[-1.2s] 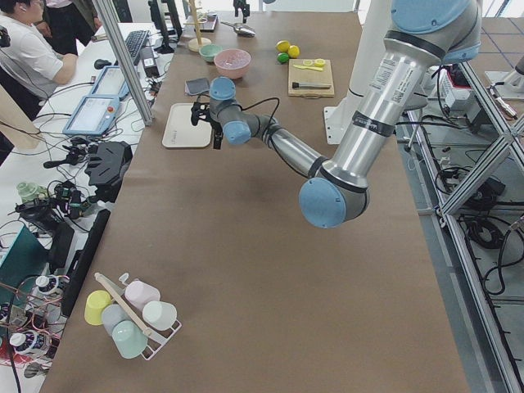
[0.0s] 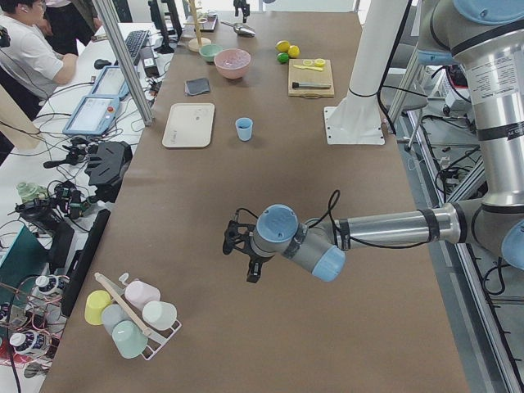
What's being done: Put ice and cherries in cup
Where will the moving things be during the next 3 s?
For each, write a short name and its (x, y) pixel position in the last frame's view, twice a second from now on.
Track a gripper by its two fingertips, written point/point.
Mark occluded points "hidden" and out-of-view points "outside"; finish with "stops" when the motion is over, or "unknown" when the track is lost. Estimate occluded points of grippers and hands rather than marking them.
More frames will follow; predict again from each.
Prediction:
robot's left gripper: (245, 273)/(251, 245) (262, 285)/(268, 257) (222, 260)/(229, 233) (191, 238)/(200, 213) (190, 243)/(199, 217) (190, 246)/(199, 221) (195, 251)/(204, 225)
robot's right gripper: (240, 21)/(232, 15) (240, 20)/(232, 14) (239, 18)/(232, 11) (241, 17)/(234, 11) (240, 15)/(234, 9) (241, 13)/(235, 7) (244, 13)/(239, 6)

